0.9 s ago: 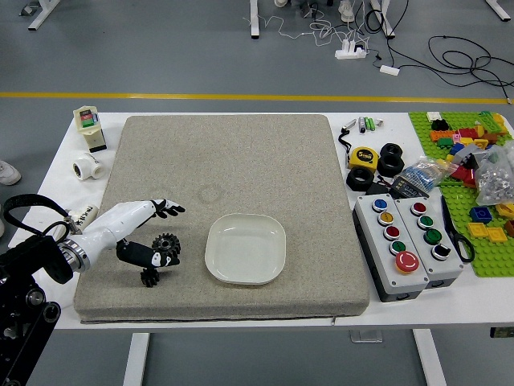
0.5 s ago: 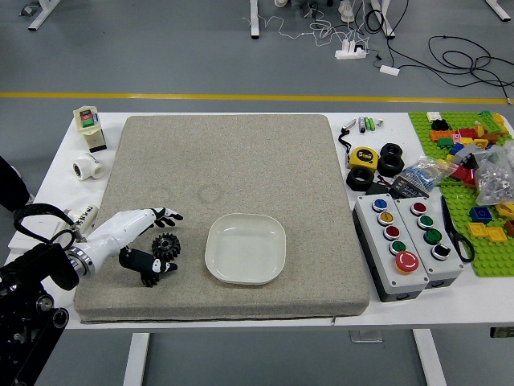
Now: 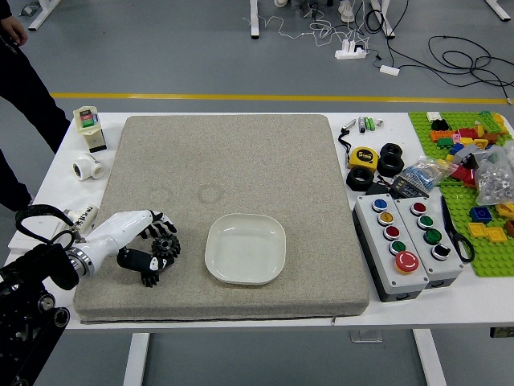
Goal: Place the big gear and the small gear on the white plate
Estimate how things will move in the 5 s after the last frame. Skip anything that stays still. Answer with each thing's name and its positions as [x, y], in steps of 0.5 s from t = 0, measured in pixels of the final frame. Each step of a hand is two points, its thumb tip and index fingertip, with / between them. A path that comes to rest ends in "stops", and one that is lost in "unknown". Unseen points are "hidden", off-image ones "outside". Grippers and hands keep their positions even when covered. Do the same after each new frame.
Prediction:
big dark gear: [166, 246] [165, 239] [197, 210] [244, 240] [249, 254] stops
small dark gear: [149, 277] [149, 277] [149, 277] [149, 277] [149, 277] [149, 277] [149, 277] [149, 277] [149, 279] [146, 279] [150, 260]
white and black robot hand: [173, 260]/[175, 231] [172, 250]/[173, 224] [204, 226]/[208, 195] [249, 256]/[256, 227] [243, 257]/[255, 187] [193, 258]/[204, 195] [173, 293]/[186, 249] [163, 286]/[173, 262] [160, 286]/[170, 269] [160, 282]/[167, 272] [166, 260]/[170, 254]

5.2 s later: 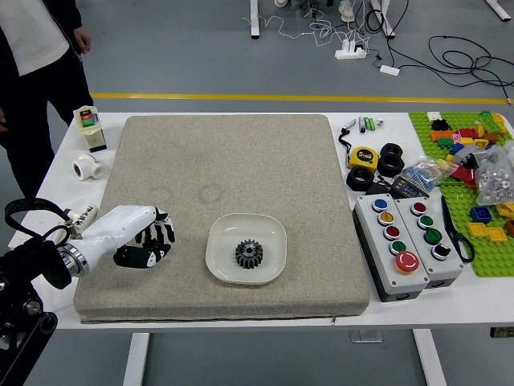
small dark gear: [153, 247] [207, 208] [227, 233] [223, 252] stops
white and black robot hand: [169, 247]/[173, 241] [224, 207]/[228, 201] [249, 221]/[255, 207] [248, 220]/[257, 190] [222, 192]/[221, 153] [172, 170]/[164, 139] [137, 169]/[154, 145] [118, 135]/[135, 140] [110, 137]/[126, 142] [106, 137]/[122, 141] [104, 136]/[120, 141]

